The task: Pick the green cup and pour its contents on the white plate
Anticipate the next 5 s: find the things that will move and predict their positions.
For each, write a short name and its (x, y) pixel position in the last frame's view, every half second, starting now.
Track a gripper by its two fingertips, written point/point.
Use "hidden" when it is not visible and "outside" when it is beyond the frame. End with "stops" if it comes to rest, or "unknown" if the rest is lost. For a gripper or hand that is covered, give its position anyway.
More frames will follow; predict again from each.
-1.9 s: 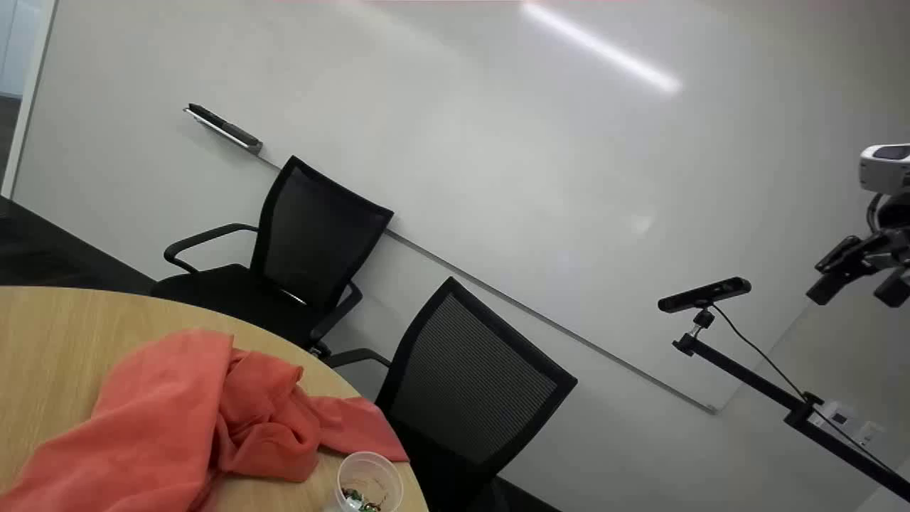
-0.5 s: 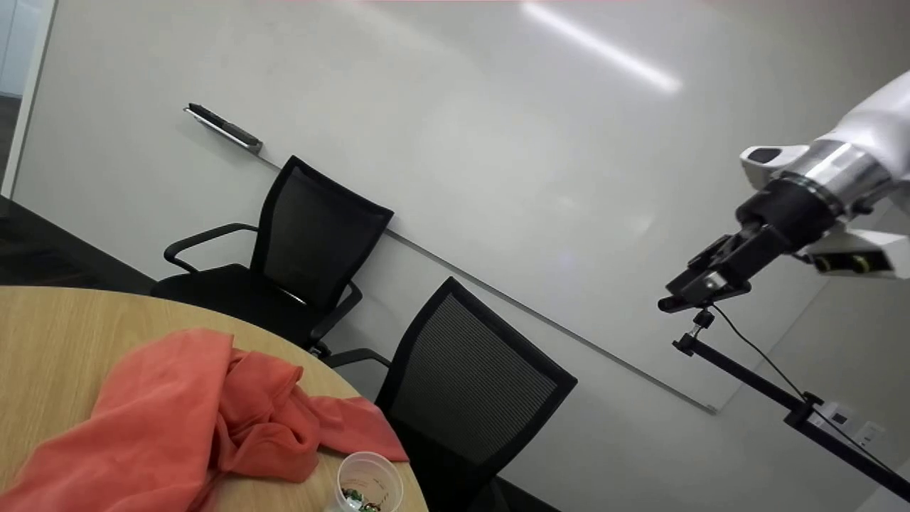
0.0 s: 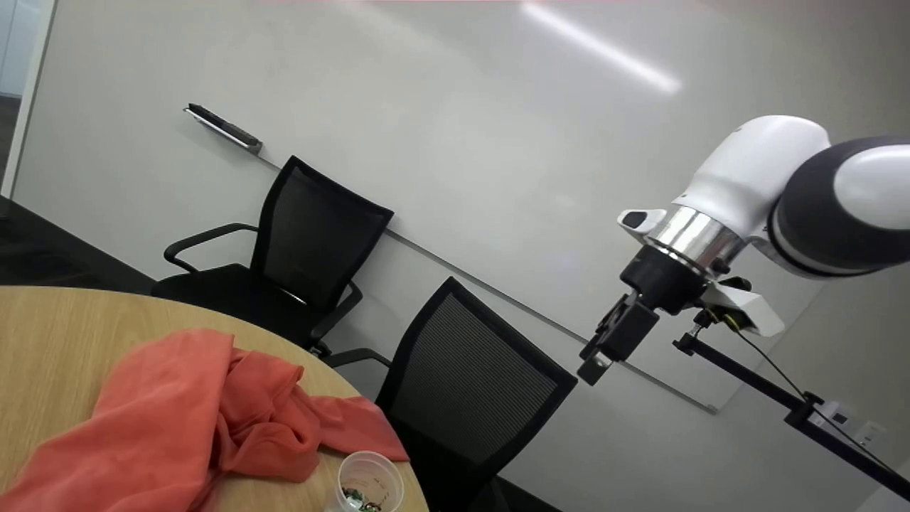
clear plastic cup: (363, 496) (363, 496) (363, 496) (363, 496) (363, 496) (363, 496) (361, 495) (358, 493) (374, 468) (397, 434) (400, 433)
wrapped candies: (357, 508) (357, 508) (357, 508) (357, 508) (357, 508) (357, 508) (355, 507) (351, 505) (367, 481) (391, 446) (397, 444)
gripper: (584, 360)/(583, 378) (557, 370)/(551, 389) (522, 378)/(509, 399) (469, 407)/(444, 427) (436, 421)/(404, 437) (421, 453)/(385, 472) (397, 473)/(373, 485) (373, 489)/(372, 490) (376, 471)/(375, 471) (418, 422)/(416, 423) (433, 420)/(432, 421)

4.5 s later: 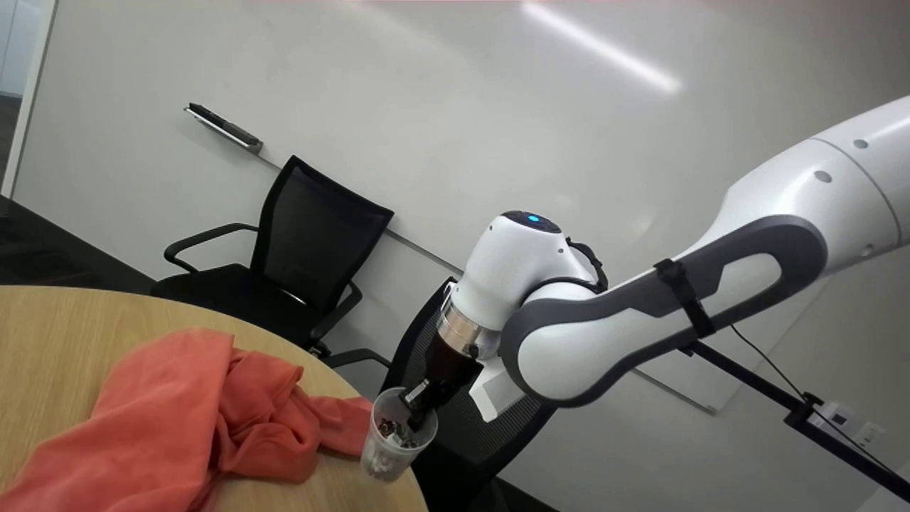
clear plastic cup: (397, 434) (400, 433) (404, 432) (407, 431) (404, 433) hidden hidden hidden (418, 398) (421, 396) (424, 394)
wrapped candies: (391, 447) (397, 444) (402, 441) (407, 439) (405, 441) hidden hidden hidden (422, 394) stops
gripper: (416, 423)/(414, 424) (433, 420)/(432, 421) (433, 417)/(432, 419) (427, 419)/(426, 420) (426, 420)/(424, 421) (416, 416)/(414, 417) (426, 393)/(425, 394) (436, 398)/(435, 399) (433, 398)/(432, 399) (436, 391)/(435, 392) (436, 388)/(435, 389)

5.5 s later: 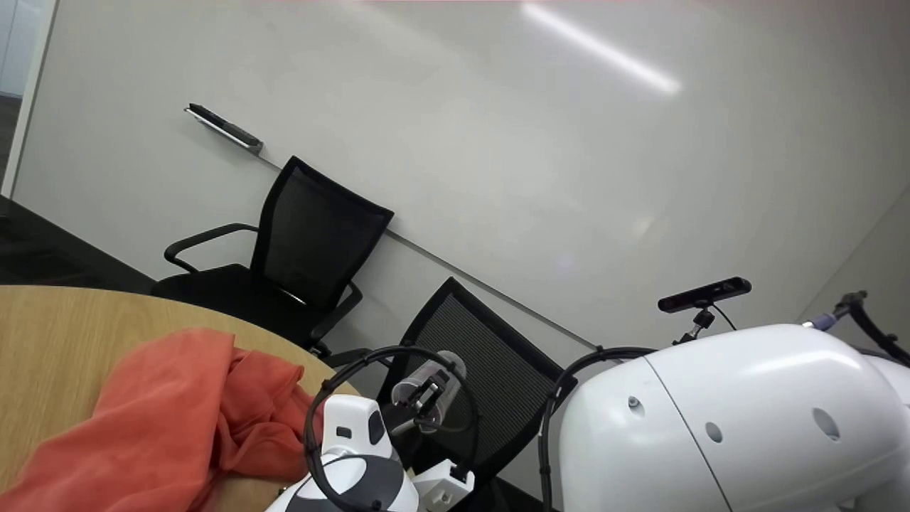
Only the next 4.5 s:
clear plastic cup: (429, 390) (432, 384) (405, 402) (380, 396) (362, 414) (353, 466) hidden hidden hidden hidden
wrapped candies: (427, 408) hidden hidden hidden (340, 492) stops
gripper: (443, 377)/(442, 378) (446, 371)/(445, 372) (415, 390)/(414, 391) (396, 371)/(394, 372) (381, 381)/(380, 382) (373, 428)/(371, 430) outside outside outside outside

